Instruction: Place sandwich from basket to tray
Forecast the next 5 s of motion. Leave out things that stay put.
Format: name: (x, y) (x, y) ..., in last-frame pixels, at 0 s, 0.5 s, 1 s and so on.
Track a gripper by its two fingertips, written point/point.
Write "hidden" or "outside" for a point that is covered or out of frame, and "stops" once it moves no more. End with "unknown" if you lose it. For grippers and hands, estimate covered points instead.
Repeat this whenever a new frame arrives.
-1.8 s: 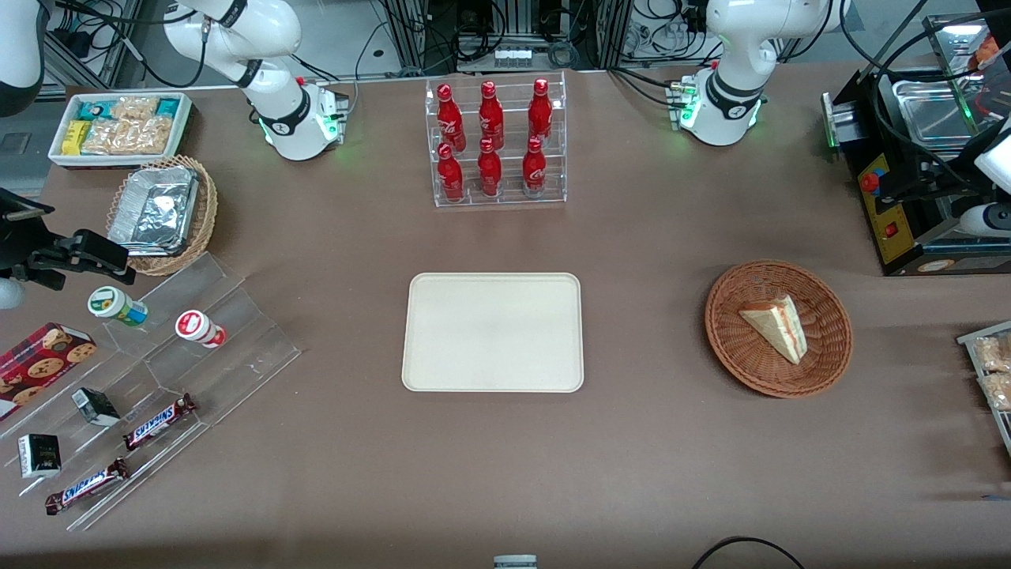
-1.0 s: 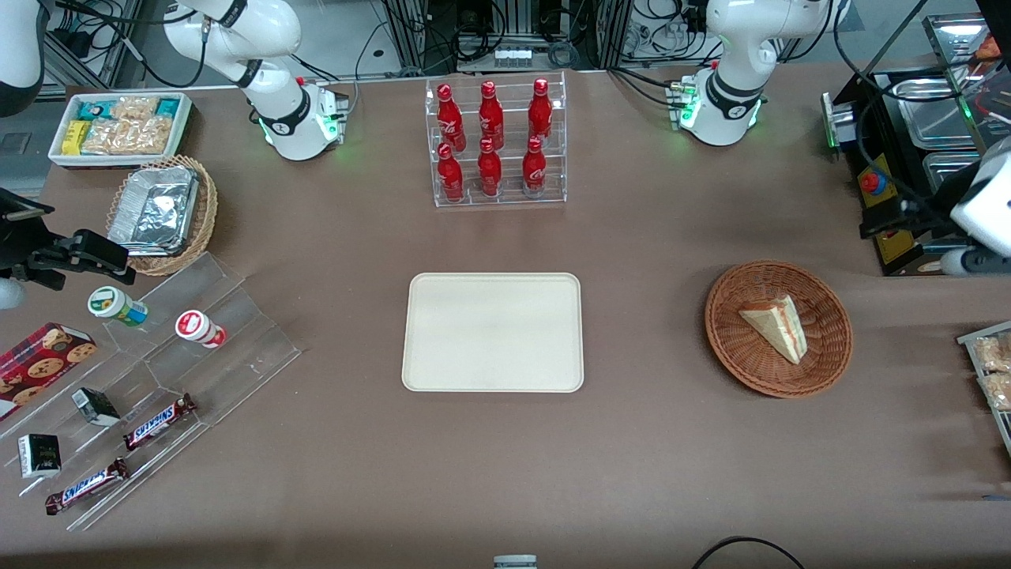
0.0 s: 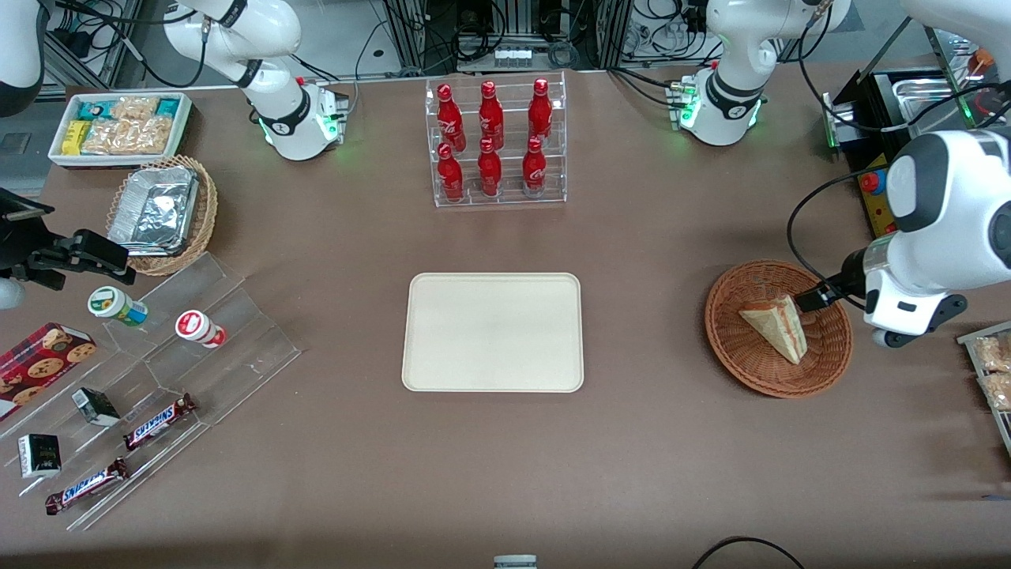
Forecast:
triangular sandwich: (779, 327) (779, 327) (779, 327) (779, 327) (780, 327) (784, 323) (778, 315) (757, 306) (716, 302) (658, 307) (609, 315)
gripper: (801, 300)/(844, 274) (780, 311)/(817, 285) (769, 310)/(803, 286) (763, 318)/(797, 294) (764, 317)/(788, 299) (773, 308)/(782, 301) (791, 291)/(801, 285) (771, 281)/(782, 276) (711, 271)/(723, 267) (655, 266)/(667, 264) (604, 279)/(616, 279)

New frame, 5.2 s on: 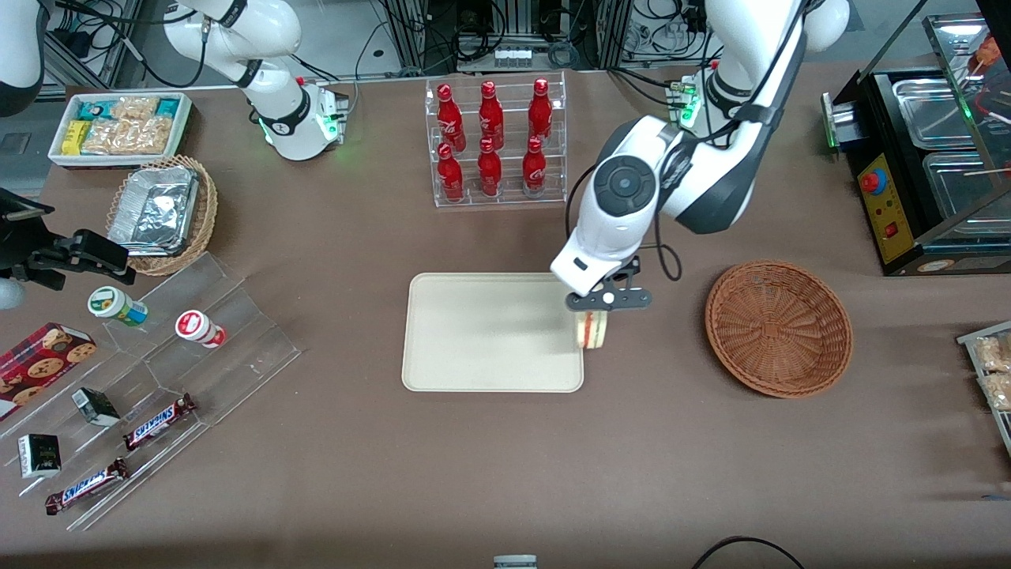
triangular sandwich: (591, 319) (563, 326) (550, 330) (544, 334) stops
gripper: (588, 284)/(599, 283) (561, 292)/(571, 292) (547, 301)/(557, 300) (538, 311)/(548, 310) (537, 314)/(548, 313) (524, 315)/(560, 311) (520, 307)/(565, 301) (547, 279)/(597, 269) (595, 271)/(648, 255) (635, 267)/(690, 251) (711, 253)/(771, 237)

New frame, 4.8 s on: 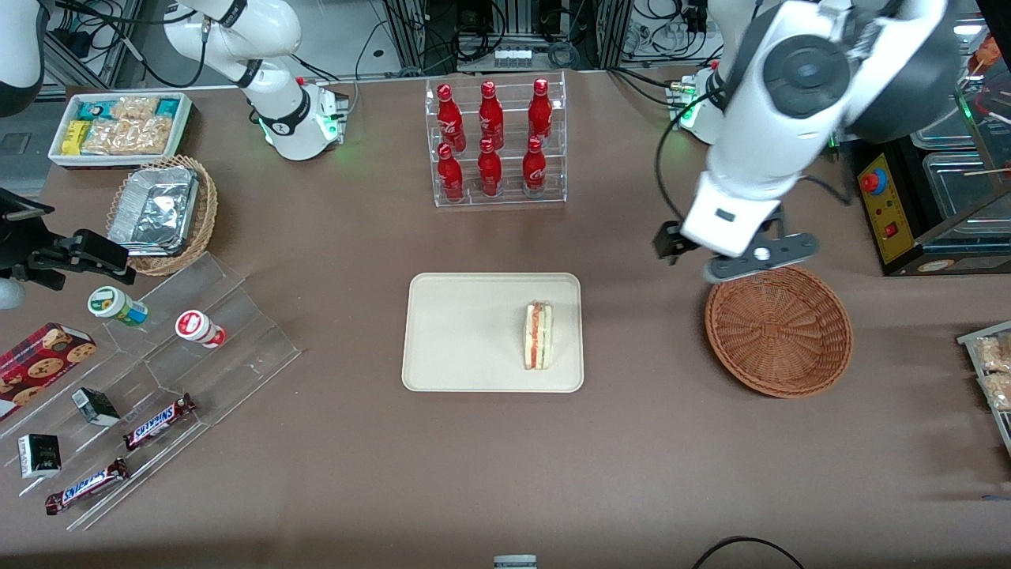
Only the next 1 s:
gripper: (672, 260)/(730, 244) (750, 249)/(810, 233) (806, 236)/(867, 222)

